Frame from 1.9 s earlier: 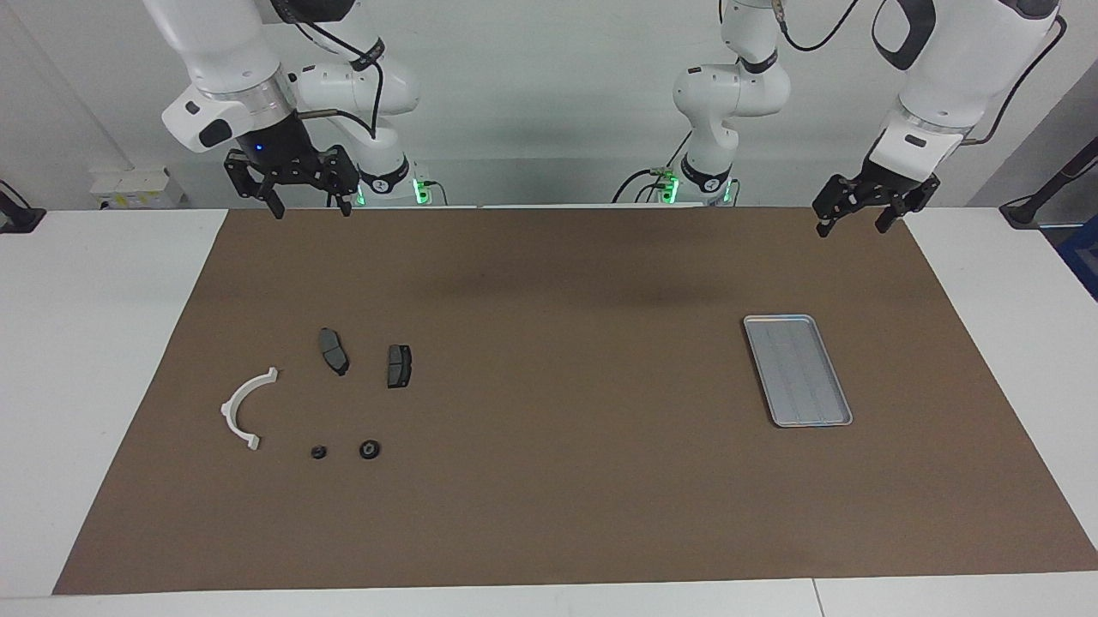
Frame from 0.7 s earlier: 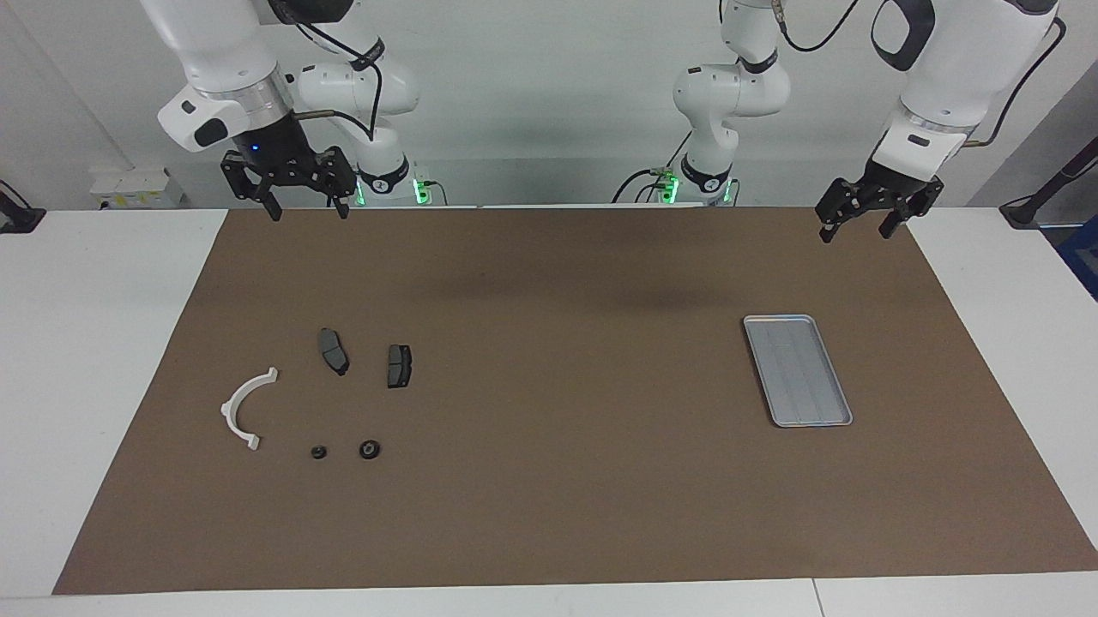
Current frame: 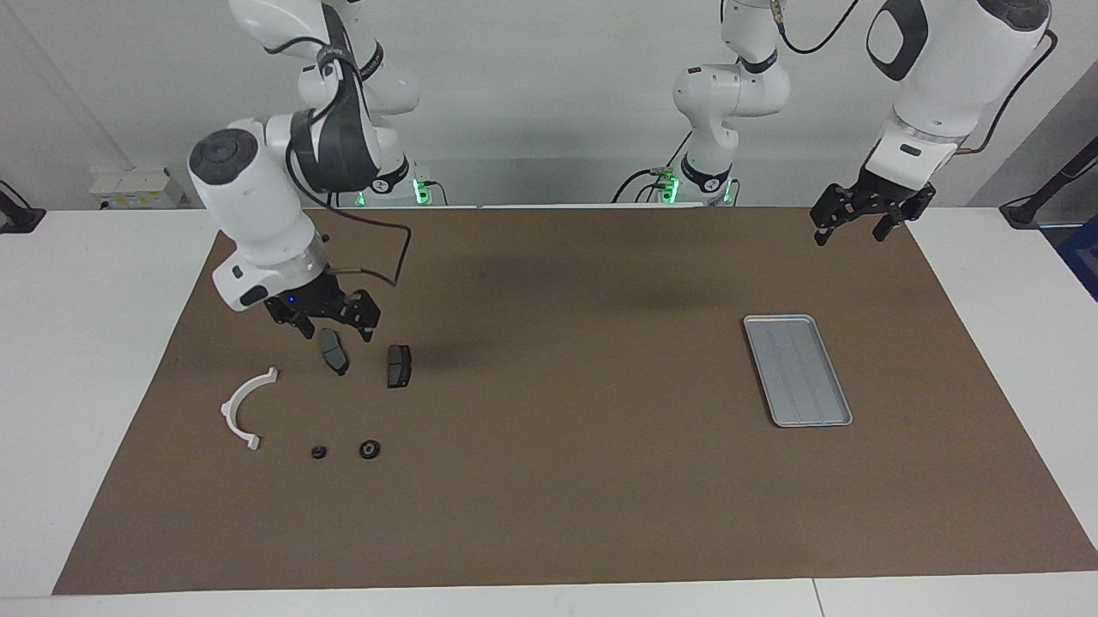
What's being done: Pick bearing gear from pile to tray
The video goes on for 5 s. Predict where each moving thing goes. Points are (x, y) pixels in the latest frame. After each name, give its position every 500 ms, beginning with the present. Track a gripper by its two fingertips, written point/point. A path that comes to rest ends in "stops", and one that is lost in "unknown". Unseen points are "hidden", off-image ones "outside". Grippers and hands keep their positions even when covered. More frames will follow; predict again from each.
larger black bearing gear: (369, 449) (369, 449) (369, 449) (369, 449) (369, 449) (414, 374) (560, 308) (597, 335) (595, 347) stops
robot's left gripper: (823, 241)/(877, 237) (822, 241)/(876, 237) (821, 241)/(875, 237) (814, 242)/(868, 238) (812, 242)/(866, 238) (810, 242)/(864, 238) (809, 242)/(863, 238) (810, 242)/(864, 238) (809, 243)/(863, 239) (805, 244)/(859, 240) (788, 245)/(840, 239)
robot's right gripper: (312, 334)/(366, 337) (331, 398)/(379, 408) (341, 429)/(387, 444) (350, 445)/(383, 456) (359, 450)/(375, 456) (382, 383)/(400, 390) (550, 296)/(565, 307) (587, 330)/(599, 341) (587, 353)/(598, 364) (582, 353)/(598, 367) (511, 351)/(547, 382)

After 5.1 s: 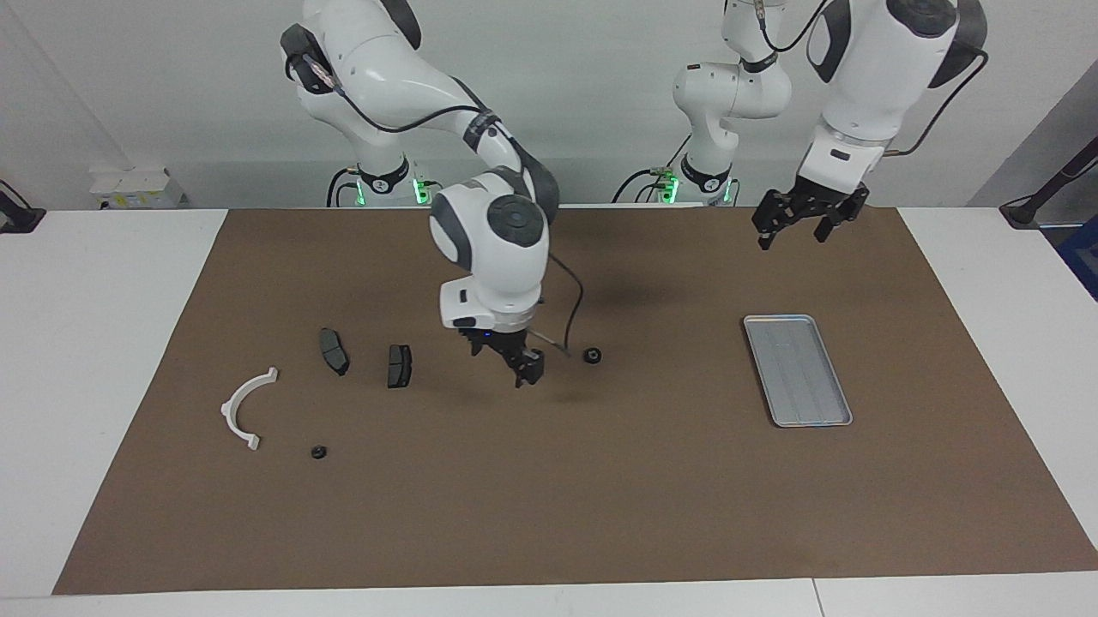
larger black bearing gear: (592, 355) (592, 355) (592, 355) (592, 355) (592, 355) (595, 353) (780, 310) (813, 319) (797, 321) (792, 328) (785, 333)
smaller black bearing gear: (319, 452) (319, 452) (319, 452) (319, 452) (319, 452) (321, 443) (368, 370) (526, 340) (585, 367) (583, 382) (581, 383)
robot's left gripper: (766, 246)/(817, 239) (590, 314)/(637, 303) (564, 355)/(607, 344) (574, 363)/(617, 353) (578, 363)/(610, 357) (593, 360)/(609, 356) (776, 316)/(796, 315) (802, 326)/(820, 327) (794, 326)/(811, 328) (788, 333)/(804, 335) (780, 337)/(796, 339)
robot's right gripper: (476, 355)/(516, 385) (327, 400)/(371, 425) (301, 435)/(343, 459) (301, 444)/(333, 463) (309, 455)/(320, 461) (305, 440)/(316, 446) (352, 369)/(365, 375) (527, 332)/(537, 340) (578, 368)/(586, 375) (577, 385)/(586, 392) (561, 383)/(580, 399)

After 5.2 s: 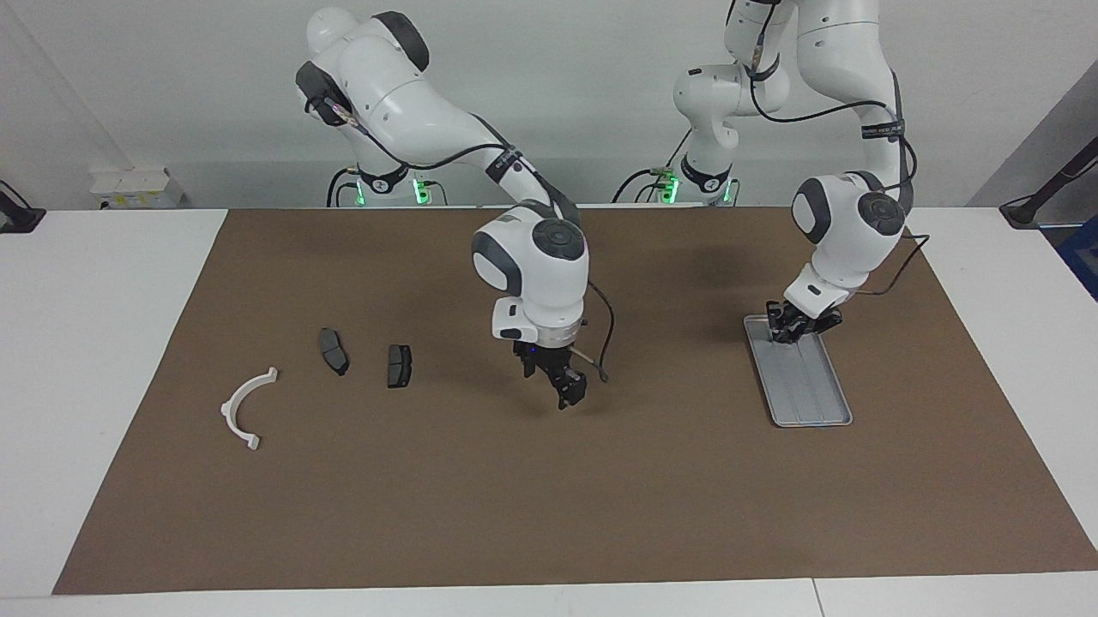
smaller black bearing gear: (580, 384) (580, 384) (580, 384) (580, 384) (580, 384) (580, 384) (580, 384) (580, 384) (580, 384) (580, 384) (665, 366)
robot's left gripper: (777, 339)/(792, 340) (775, 339)/(793, 341) (734, 336)/(772, 336) (628, 329)/(677, 323) (575, 352)/(621, 344) (572, 368)/(618, 360) (565, 378)/(609, 370) (567, 383)/(608, 376) (566, 387)/(607, 380) (578, 390)/(592, 387) (645, 386)/(656, 382)
robot's right gripper: (532, 379)/(562, 407) (410, 368)/(458, 391) (279, 378)/(337, 388) (275, 371)/(334, 381) (275, 351)/(335, 356) (253, 314)/(314, 317) (245, 242)/(307, 245) stops

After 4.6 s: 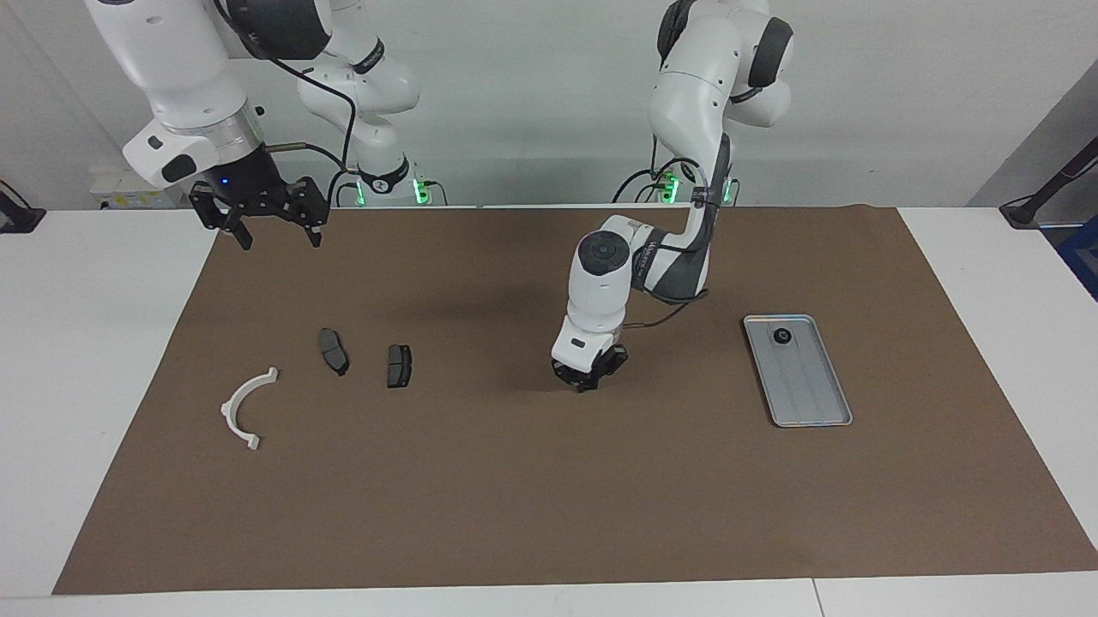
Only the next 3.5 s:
smaller black bearing gear: (580, 384) (693, 360) (803, 361) (798, 372) stops
robot's left gripper: (580, 390)/(591, 387) (697, 371)/(709, 368) (826, 360)/(839, 359) (794, 377)/(806, 377) (788, 381)/(799, 381) (776, 373)/(806, 375) (790, 342)/(842, 340) (829, 236)/(884, 232)

